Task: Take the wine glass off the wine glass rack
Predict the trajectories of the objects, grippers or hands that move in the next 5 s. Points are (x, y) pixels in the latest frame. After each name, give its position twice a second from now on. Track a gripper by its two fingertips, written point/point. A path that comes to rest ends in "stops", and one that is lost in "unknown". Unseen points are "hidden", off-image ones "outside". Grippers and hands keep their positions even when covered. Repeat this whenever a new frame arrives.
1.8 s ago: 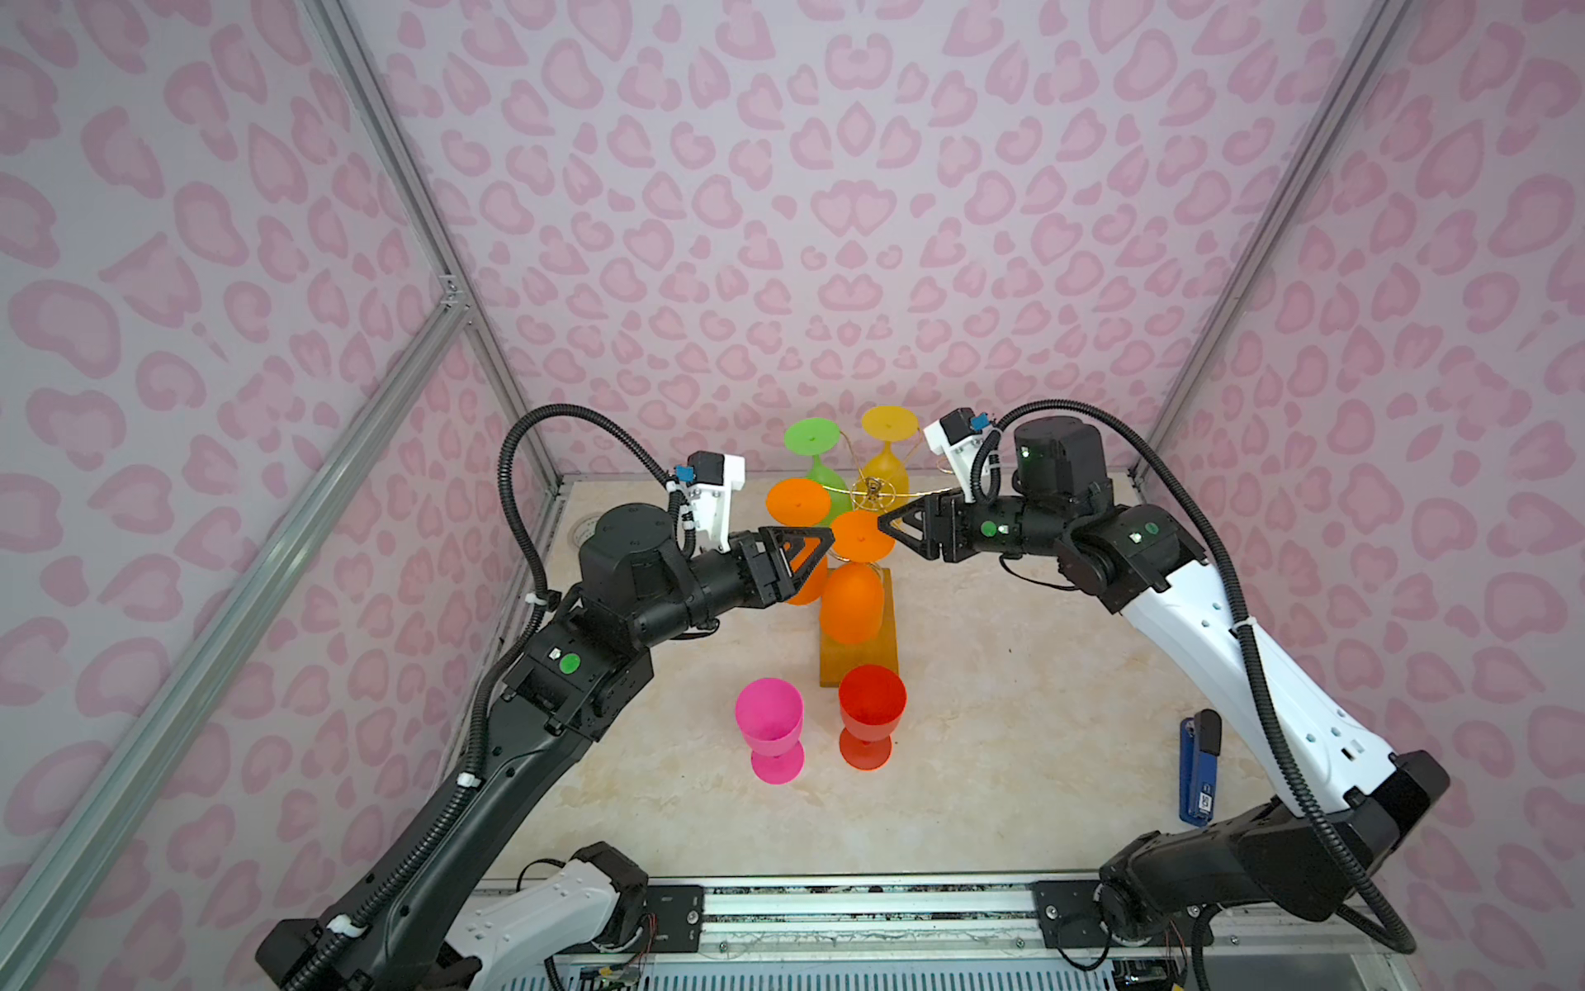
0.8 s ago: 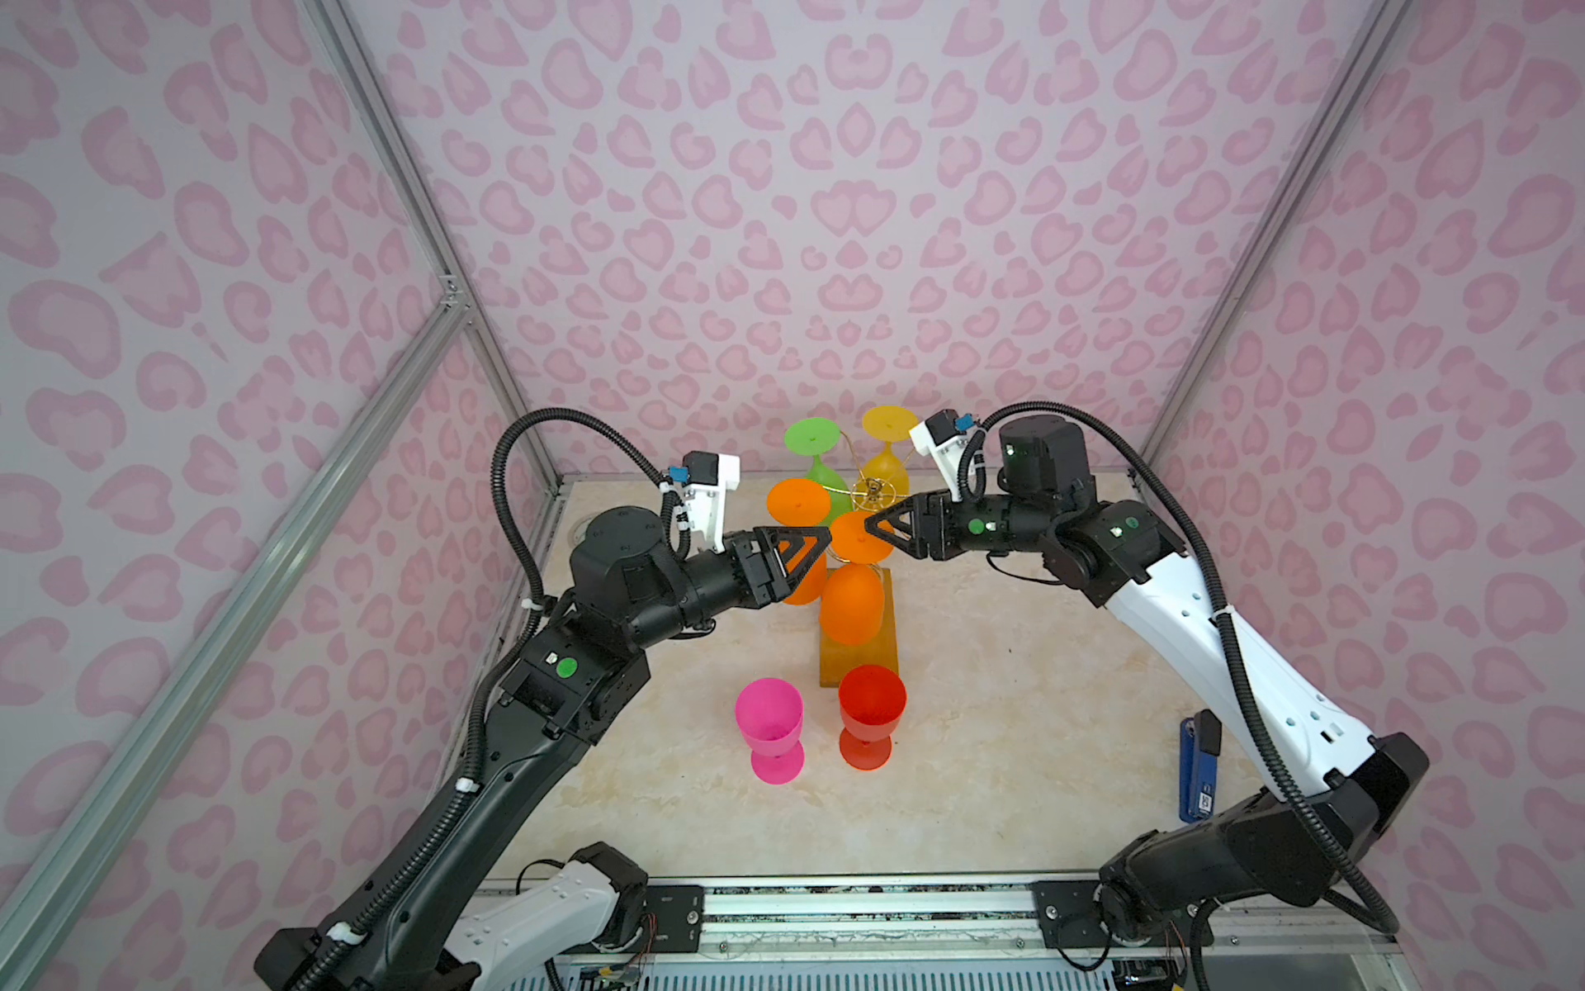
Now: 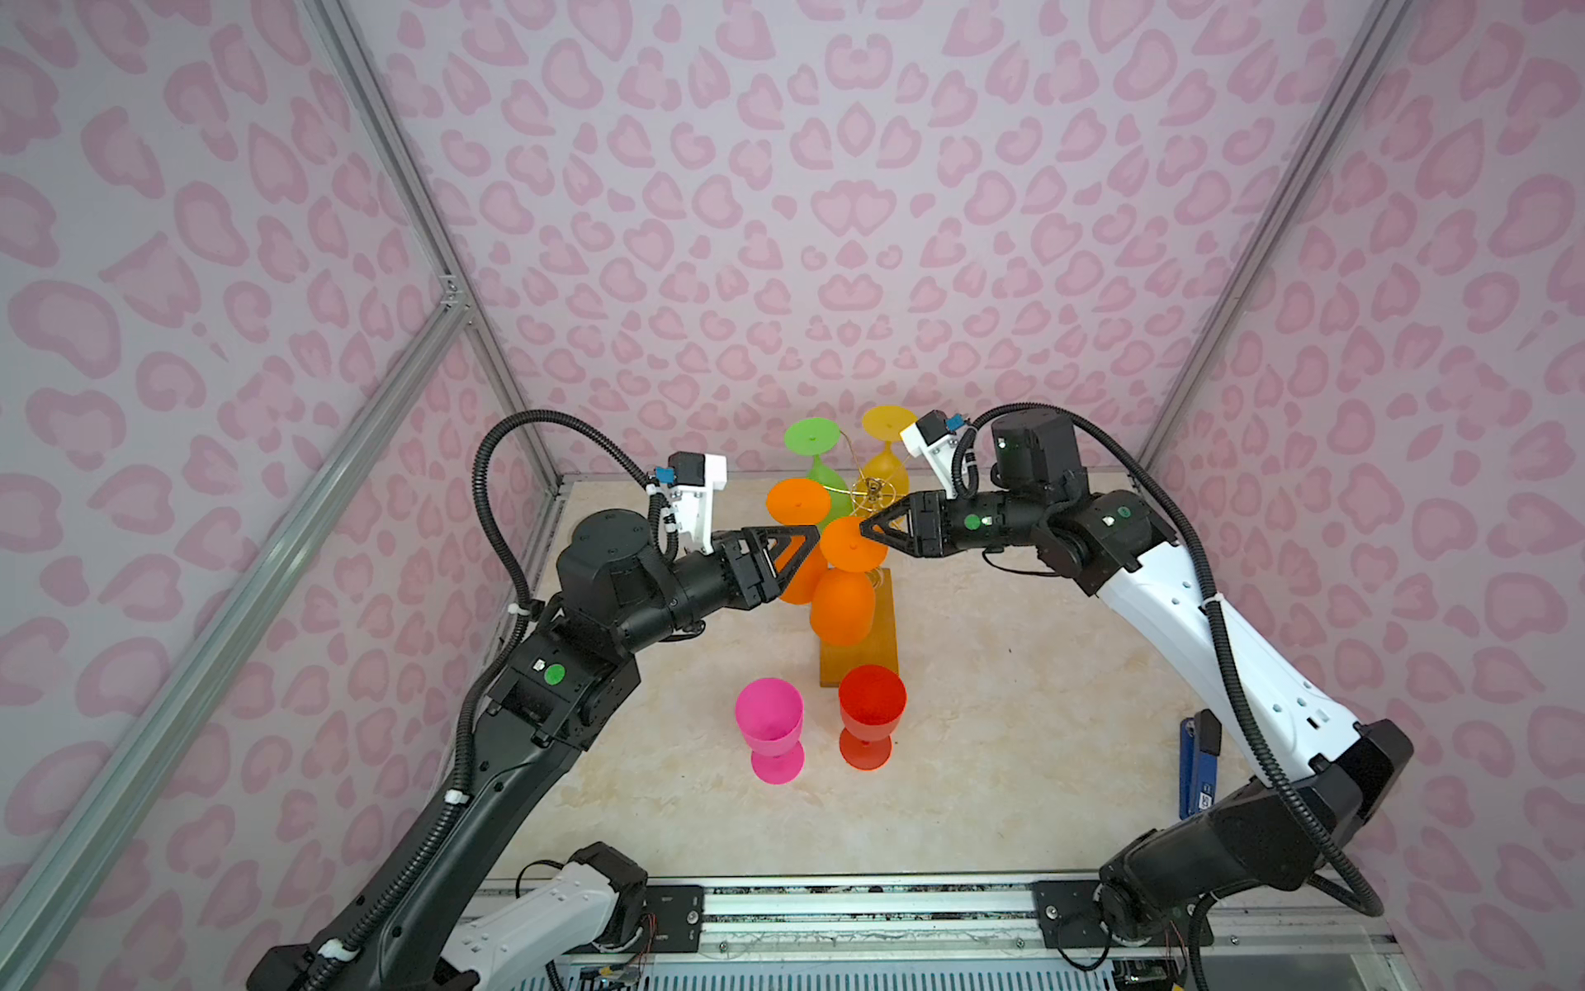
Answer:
orange wine glass: (847, 587) (845, 589) (847, 590) (853, 572) (853, 558) (852, 555) (851, 565) (842, 572) (841, 566) (846, 559) (854, 559)

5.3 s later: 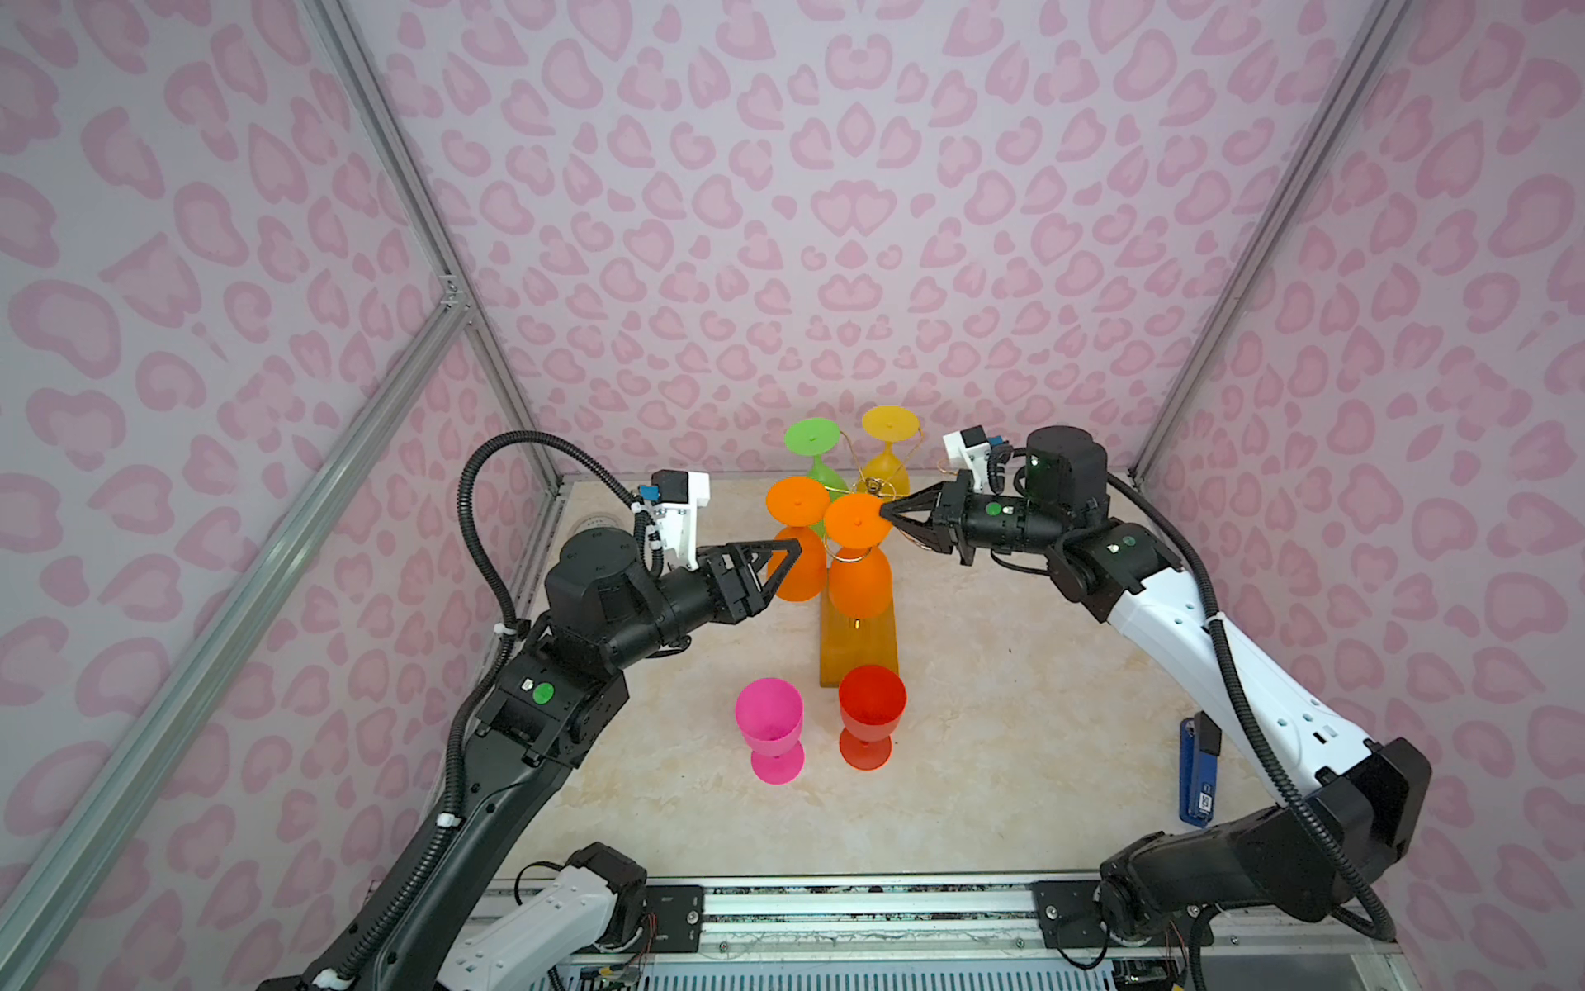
orange wine glass: (859, 560) (872, 565) (887, 580) (905, 594) (908, 590) (893, 516) (883, 467) (873, 451) (858, 451) (852, 454) (847, 458)
robot's left gripper: (770, 548)/(798, 545) (773, 547)/(801, 544) (777, 540)/(805, 536) (773, 530)/(802, 527) (770, 519)/(801, 517) (769, 504)/(795, 503) (783, 491)/(797, 500) (795, 474)/(805, 487) (804, 476)/(806, 486) (801, 482)/(801, 488) (798, 492)/(798, 494)
robot's right gripper: (881, 511)/(881, 511) (900, 517)/(900, 517) (920, 534)/(920, 534) (944, 557)/(944, 557) (966, 560)/(966, 560) (973, 495)/(973, 495) (972, 446)/(971, 446) (975, 433)/(974, 433) (959, 423)/(957, 423) (964, 408)/(963, 408) (958, 403)/(950, 406)

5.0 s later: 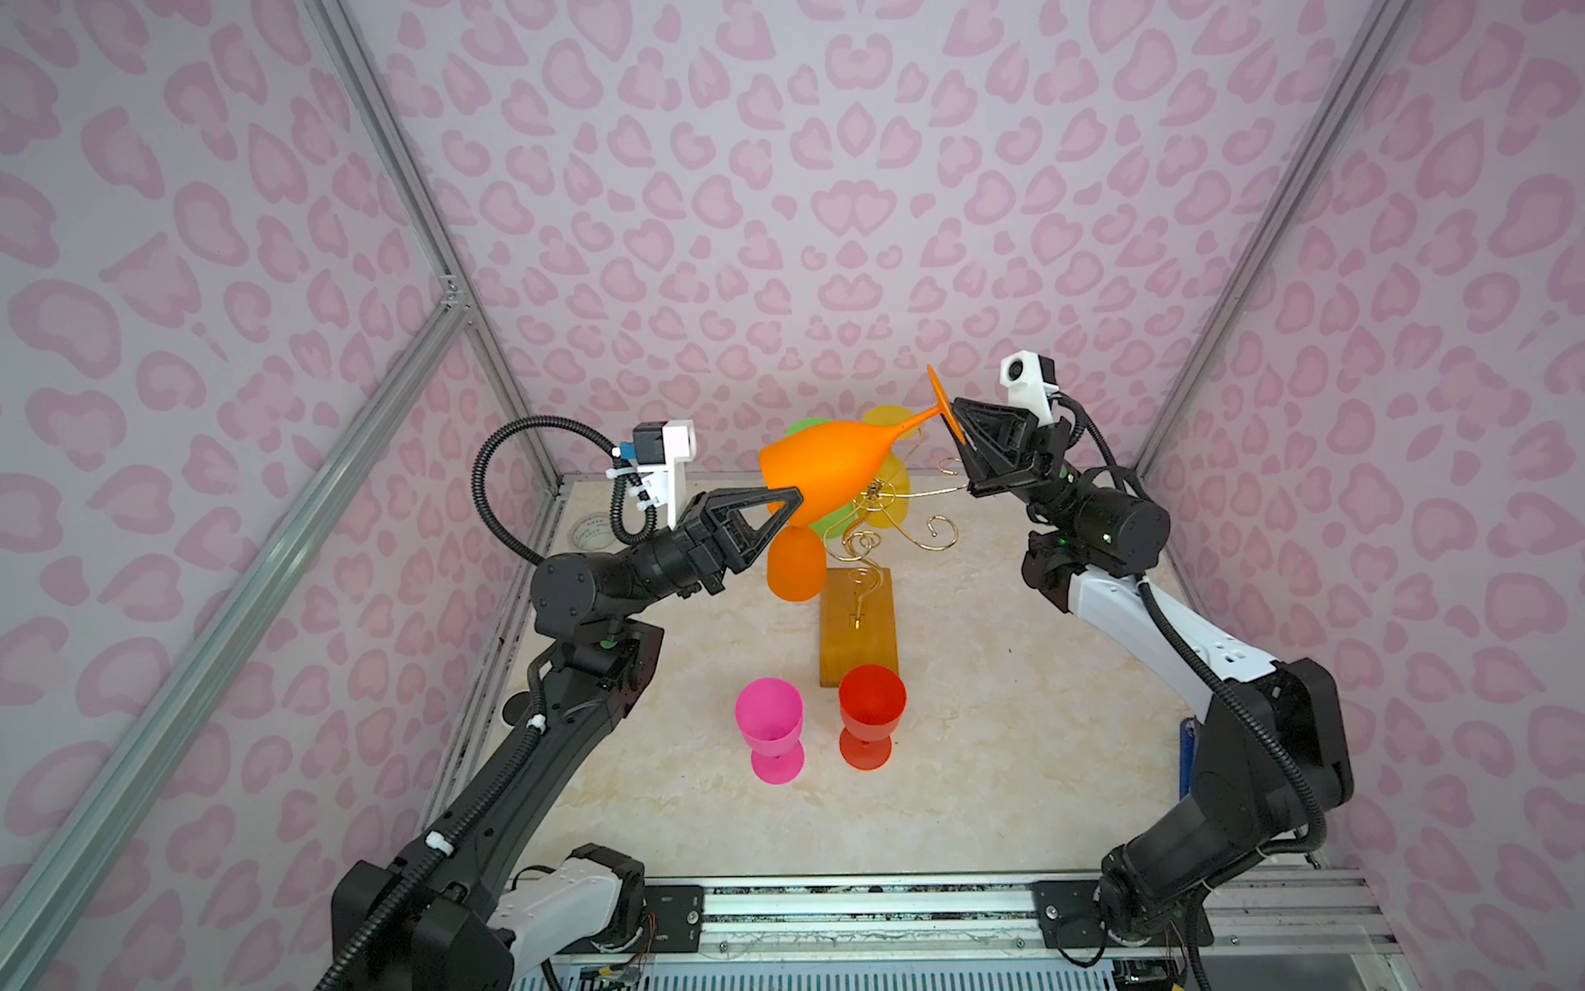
orange wine glass: (847, 458) (832, 466) (738, 424) (644, 523) (677, 623) (714, 673) (716, 680) (713, 683) (722, 680) stops
robot's left gripper: (798, 492)/(798, 494) (786, 503)/(786, 505) (715, 476)/(716, 478) (654, 540)/(657, 539) (707, 631)/(711, 630) (734, 665)/(738, 664) (731, 673)/(734, 673) (731, 675)/(735, 676) (728, 670)/(743, 671) (722, 667)/(750, 667) (705, 606)/(746, 599)
robot's right gripper: (958, 403)/(950, 406) (987, 381)/(953, 394) (1000, 392)/(984, 401) (1010, 460)/(1028, 470) (1015, 483)/(1036, 494) (1015, 503)/(1040, 513) stops

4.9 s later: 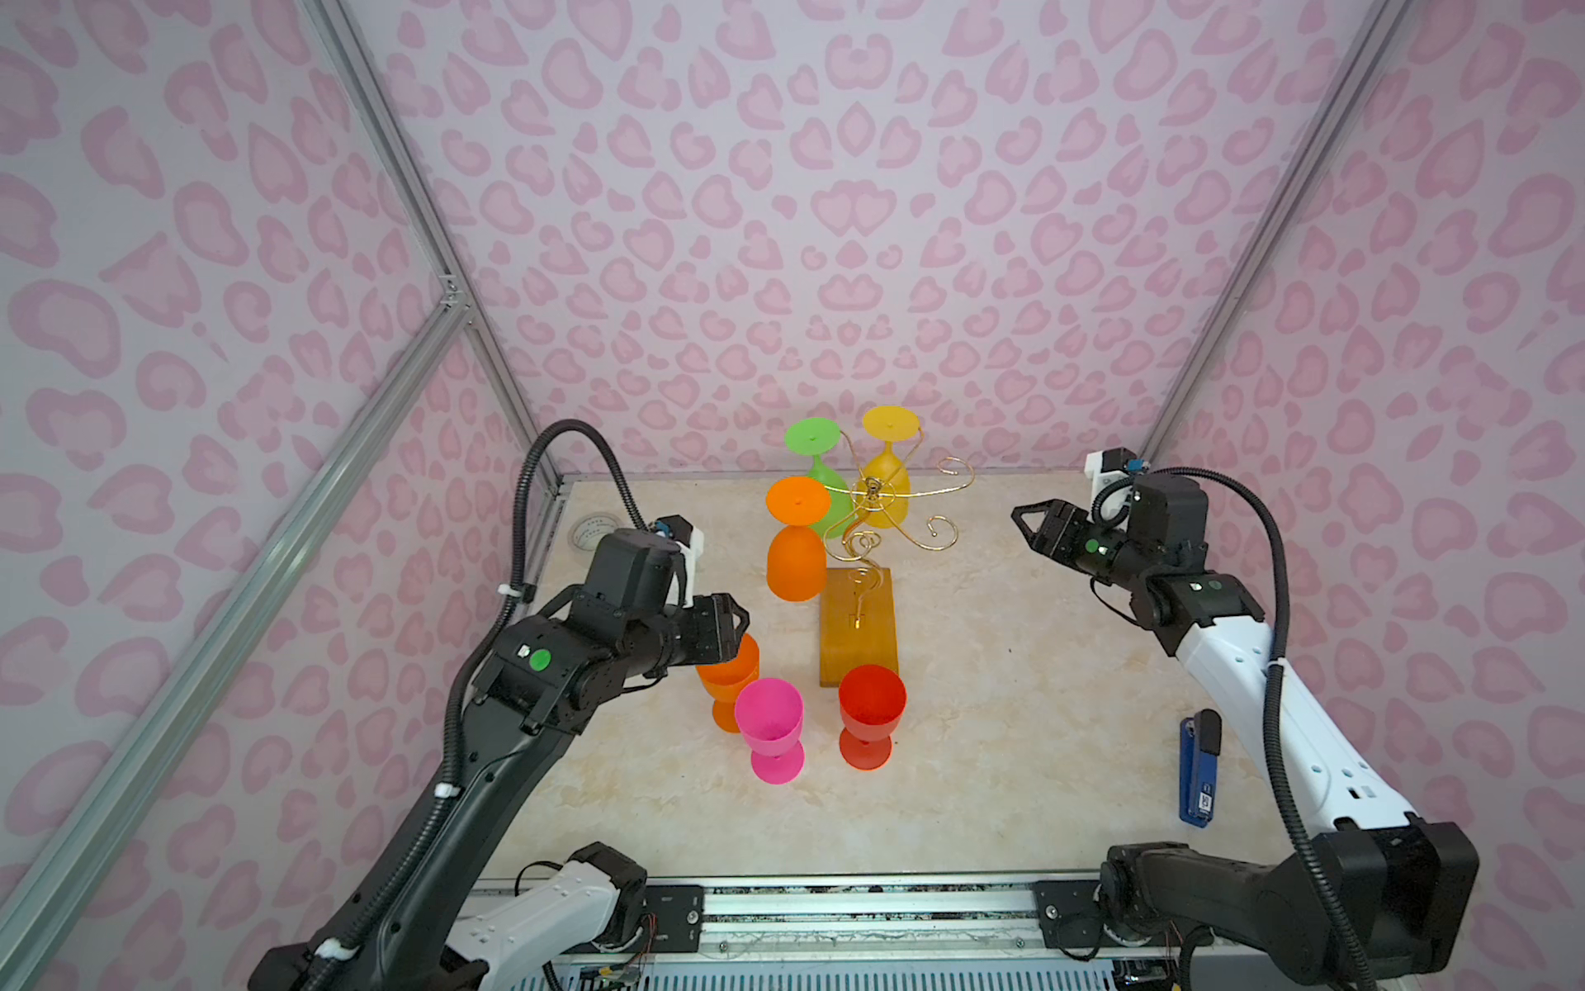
robot's left gripper: (709, 622)/(747, 619) (744, 530)/(768, 509) (775, 515)/(790, 490) (782, 524)/(798, 500) (805, 530)/(819, 510) (805, 525)/(817, 505) (805, 518)/(813, 505) (804, 519)/(812, 507) stops

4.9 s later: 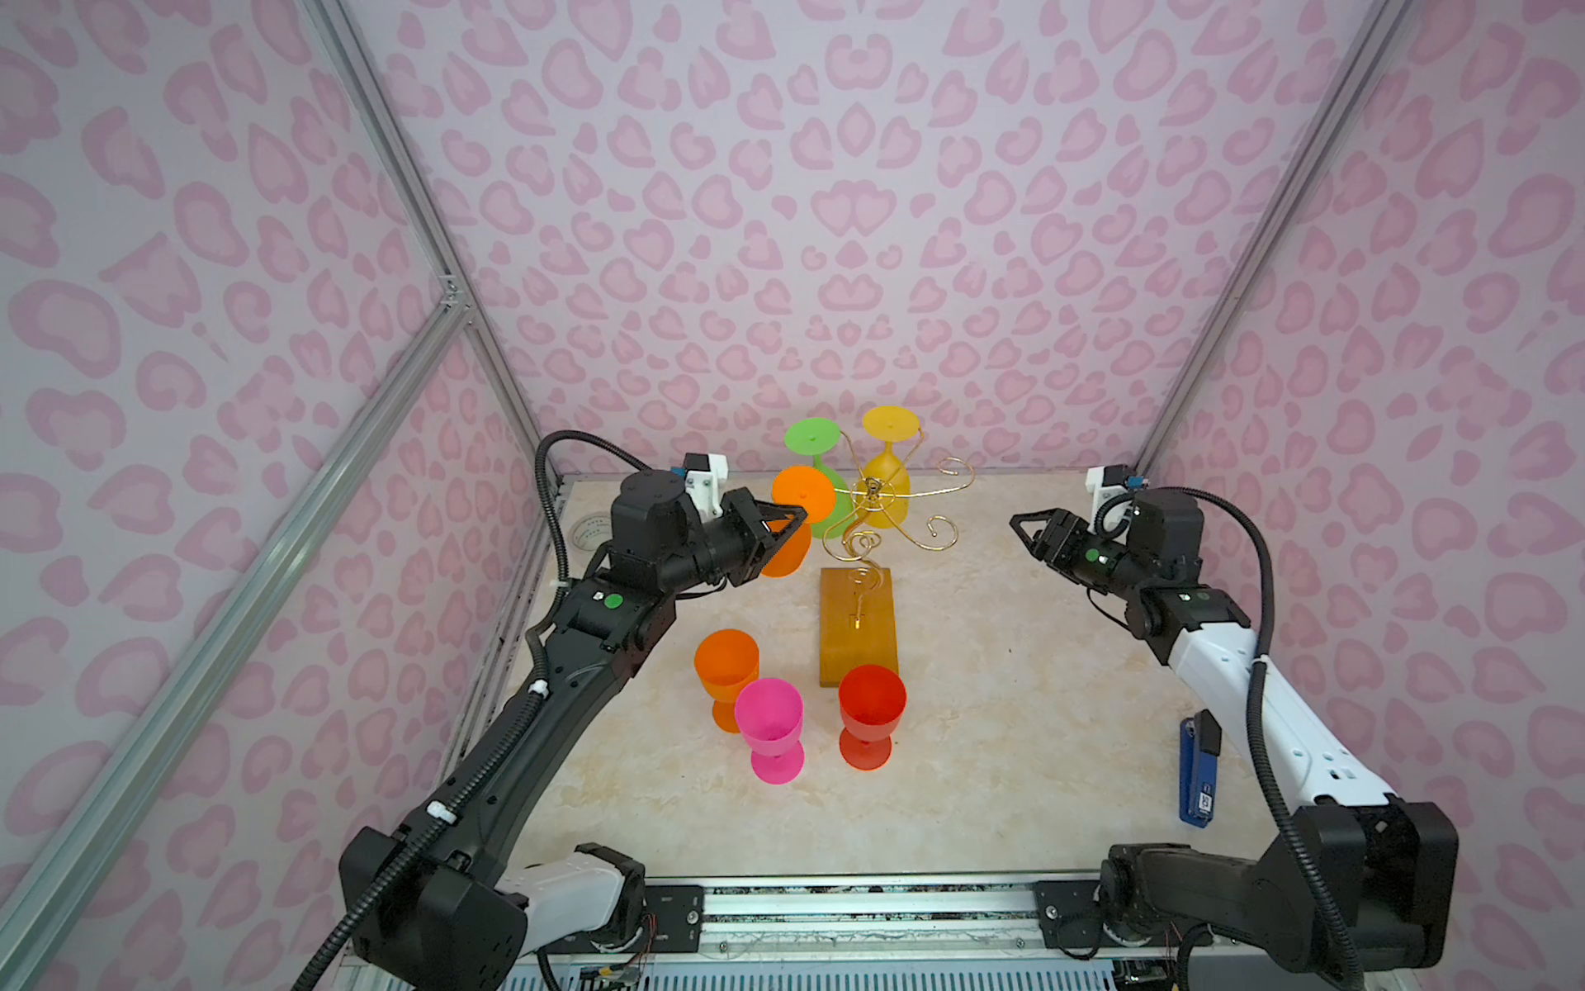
orange wine glass: (788, 525) (777, 521) (773, 513) (786, 506) (808, 508) (808, 530) (773, 556) (781, 492) (851, 443) (925, 423) (944, 422)
robot's left gripper: (802, 514)/(804, 511) (785, 510)/(786, 508) (783, 499)/(784, 496) (790, 490)/(791, 488) (824, 495)/(825, 492) (821, 527)/(822, 524) (784, 566)/(785, 564) (743, 539)/(744, 538) (843, 450)/(842, 449) (883, 445)/(881, 444) (891, 440)/(888, 439)
robot's right gripper: (1013, 520)/(1034, 533) (1013, 517)/(1033, 531) (1012, 518)/(1032, 532) (1013, 518)/(1032, 533) (1013, 518)/(1032, 532) (1013, 518)/(1032, 532) (1013, 518)/(1032, 533) (1034, 491)/(1052, 502) (1034, 437)/(1038, 439) (1021, 422)/(1002, 419) (1009, 425)/(990, 421)

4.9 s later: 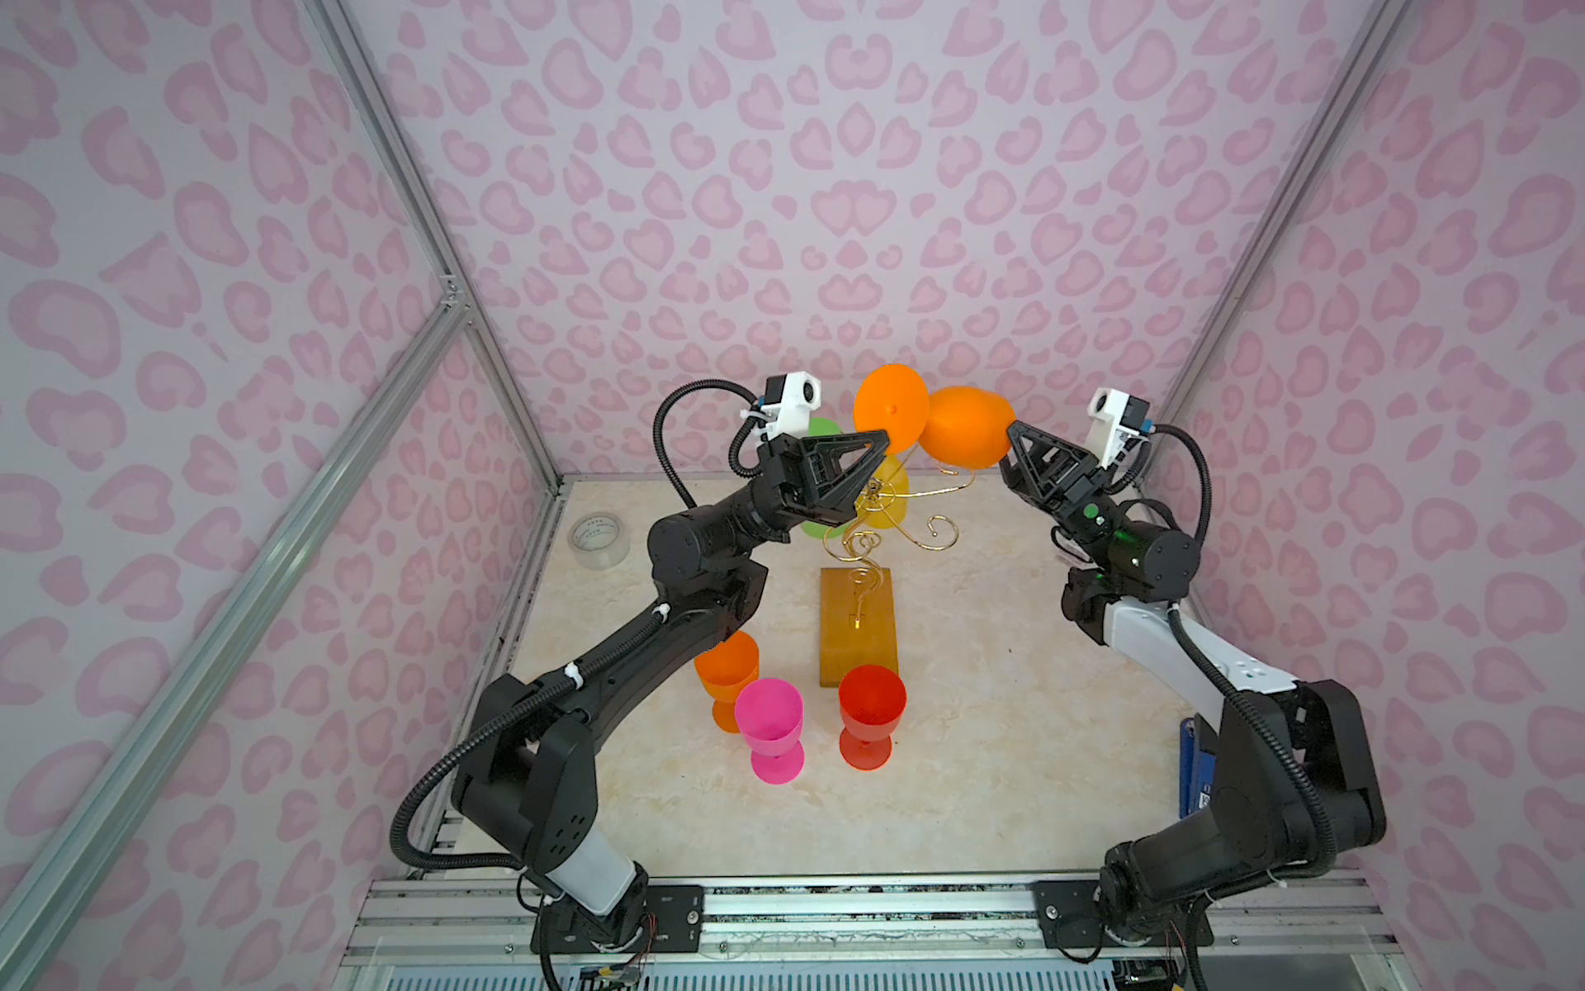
orange wine glass: (944, 421) (945, 423) (946, 424) (957, 416) (968, 409) (1060, 434) (1094, 508) (1035, 621) (988, 669) (953, 682) (950, 679)
robot's left gripper: (889, 440)/(886, 439) (894, 434)/(891, 432) (887, 421)/(884, 419) (886, 406)/(875, 400) (906, 432)/(885, 421) (914, 460)/(898, 454) (832, 452)/(854, 460) (745, 451)/(786, 452) (740, 452)/(780, 453) stops
robot's right gripper: (1013, 425)/(994, 420) (998, 428)/(986, 424) (996, 432)/(989, 430) (1003, 430)/(1002, 429) (1008, 420)/(1007, 420) (1050, 384)/(1050, 384) (1103, 500)/(1104, 500) (1002, 629)/(1003, 629) (959, 671)/(960, 671) (931, 683)/(932, 683) (922, 685)/(937, 676)

